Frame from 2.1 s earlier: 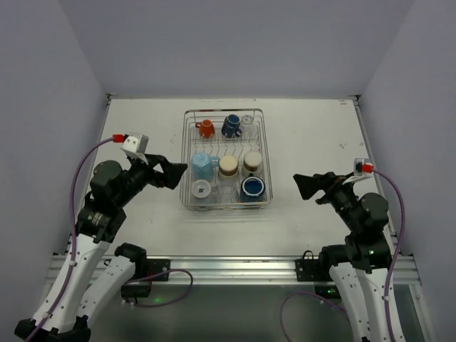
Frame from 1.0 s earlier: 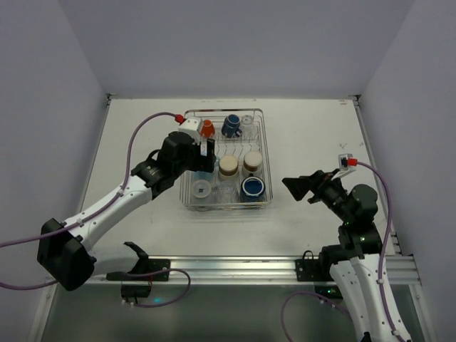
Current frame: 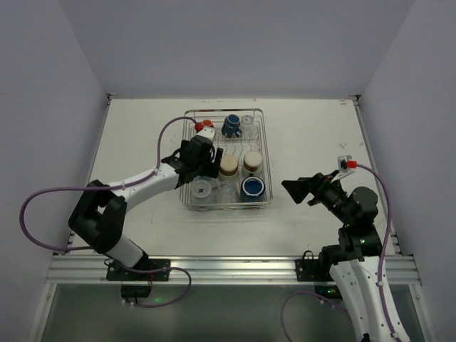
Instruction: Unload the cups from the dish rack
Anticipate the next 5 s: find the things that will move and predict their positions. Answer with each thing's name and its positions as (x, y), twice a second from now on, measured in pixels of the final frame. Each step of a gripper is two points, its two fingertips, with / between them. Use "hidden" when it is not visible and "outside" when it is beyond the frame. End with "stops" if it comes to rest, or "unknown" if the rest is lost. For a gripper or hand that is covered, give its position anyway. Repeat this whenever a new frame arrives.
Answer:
light blue mug: (203, 166) (203, 165) (214, 150) (227, 137) (238, 143) (244, 144) (257, 142) (279, 135) (295, 135) (299, 137) (300, 135)
robot's left gripper: (192, 163)/(215, 168) (193, 161)/(213, 166) (189, 139)/(211, 141) (214, 134)/(230, 134) (233, 145)/(241, 143) (238, 145)/(242, 143) (229, 154)/(239, 161) (176, 158)/(199, 167) (172, 171)/(196, 180) (174, 172)/(197, 181) (183, 177)/(204, 185)
robot's right gripper: (283, 181)/(297, 179) (282, 180)/(295, 179) (266, 173)/(276, 170) (246, 166)/(253, 160) (240, 155)/(246, 148) (236, 153)/(236, 151) (247, 158)/(247, 157) (276, 130)/(278, 130) (288, 131)/(291, 131) (288, 136)/(292, 136) (285, 126)/(306, 128)

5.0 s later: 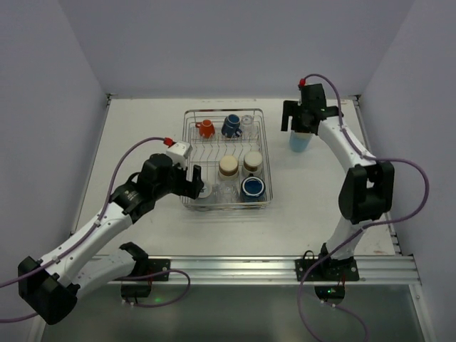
pale grey-blue footed mug: (202, 191) (202, 191) (202, 191) (202, 191) (202, 191) hidden hidden (207, 167) (217, 162) (228, 161) (240, 161)
robot's left gripper: (182, 177)/(204, 185) (189, 179)/(211, 188) (196, 181)/(217, 189) (189, 176)/(212, 182) (196, 183)/(219, 192) (197, 185)/(216, 194) (196, 186)/(212, 193) (197, 169)/(215, 175) (200, 153)/(218, 157) (218, 156)/(232, 159) (228, 158)/(237, 161)
robot's right gripper: (285, 128)/(306, 129) (281, 147)/(301, 149) (279, 150)/(298, 151) (277, 151)/(296, 151) (276, 152)/(294, 152) (276, 152)/(294, 152) (275, 152)/(294, 152) (252, 160)/(267, 157) (244, 169)/(252, 163) (236, 178)/(241, 170) (237, 171)/(237, 168)

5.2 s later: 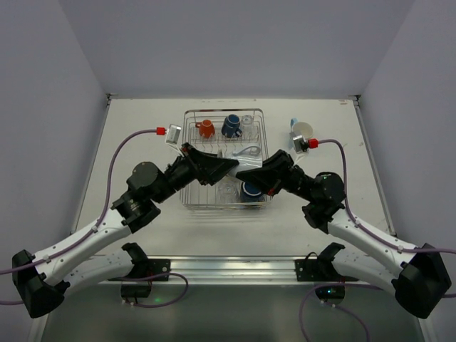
pale grey-blue footed mug: (246, 161) (249, 157) (300, 147) (336, 153) (335, 149) (330, 141) stops
robot's left gripper: (230, 157)/(237, 160) (217, 160)/(231, 168) (175, 165)/(198, 174) (169, 173)/(193, 185) (172, 175)/(195, 187) (178, 175)/(201, 187) (182, 177)/(204, 188) (202, 187)/(222, 197) (218, 184)/(238, 196) (220, 184)/(237, 194) (212, 173)/(229, 181)
robot's right gripper: (238, 173)/(238, 171) (238, 173)/(238, 172) (295, 143)/(297, 143) (335, 158)/(338, 159) (326, 151)/(328, 152) (321, 142)/(323, 143) (319, 132)/(330, 135) (315, 130)/(327, 137) (291, 161)/(302, 163) (286, 166)/(296, 167) (265, 172)/(276, 169)

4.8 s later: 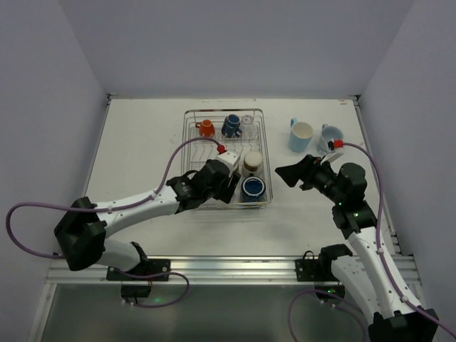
large clear glass tumbler: hidden (224, 173) (234, 174) (242, 172) (275, 149) (286, 159) (296, 170) stops
large dark blue mug with wavy lines: (253, 190) (253, 190) (253, 190) (253, 190) (253, 190) (253, 190) (253, 190) (253, 190) (253, 190) (252, 189) (240, 170)
robot's left gripper: (217, 182)/(233, 190) (212, 168)/(228, 175) (223, 173)/(235, 180) (213, 170)/(229, 182) (189, 176)/(213, 185) (202, 183)/(224, 194) (216, 182)/(238, 194) (236, 181)/(256, 195) (245, 181)/(265, 195) (245, 180)/(262, 192) (229, 161)/(249, 169)
robot's right gripper: (277, 169)/(289, 169) (248, 180)/(255, 175) (235, 186)/(236, 182) (239, 184)/(239, 184) (284, 154)/(286, 154) (290, 168)/(292, 168) (286, 169)/(292, 169) (286, 158)/(301, 158) (280, 160)/(300, 161) (271, 166)/(288, 166) (267, 172)/(276, 167)

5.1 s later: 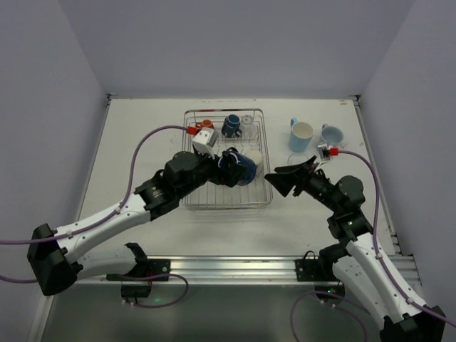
large dark blue mug with wavy lines: (238, 167) (243, 171) (249, 171) (265, 173) (306, 192) (304, 198) stops
robot's left gripper: (227, 161)/(246, 168) (238, 166)/(249, 170) (240, 169)/(247, 171) (210, 150)/(225, 159) (185, 173)/(209, 183) (185, 176)/(209, 186) (196, 178)/(219, 189) (178, 167)/(204, 177) (163, 169)/(189, 177) stops
robot's right gripper: (266, 175)/(274, 169) (250, 189)/(254, 181) (244, 183)/(243, 181) (253, 171)/(254, 170) (295, 189)/(297, 189) (292, 196)/(294, 196) (286, 193)/(293, 194) (267, 169)/(287, 167) (217, 159)/(238, 149) (218, 165)/(239, 156) (216, 166)/(231, 159)

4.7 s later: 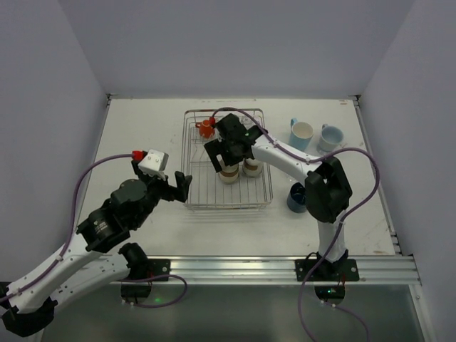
cream cup with brown band: (229, 169) (221, 161) (225, 172) (227, 179) (222, 179) (200, 156) (162, 143) (141, 156) (140, 163) (140, 163) hidden
robot's left gripper: (165, 168)/(191, 176) (171, 168)/(196, 176) (209, 170)/(223, 177) (208, 172)/(220, 177) (222, 180)/(225, 183) (198, 152)/(199, 152) (156, 140)/(157, 140) (146, 157)/(147, 157) (136, 156)/(156, 150) (154, 136)/(178, 135) (163, 165)/(185, 172)
robot's right gripper: (217, 169)/(237, 159) (216, 158)/(231, 152) (224, 177)/(232, 170) (233, 179)/(238, 170) (225, 179)/(225, 171) (233, 185)/(234, 176) (239, 185)/(252, 178) (243, 189)/(258, 182) (241, 190)/(258, 184) (240, 162)/(260, 159) (242, 158)/(265, 153)

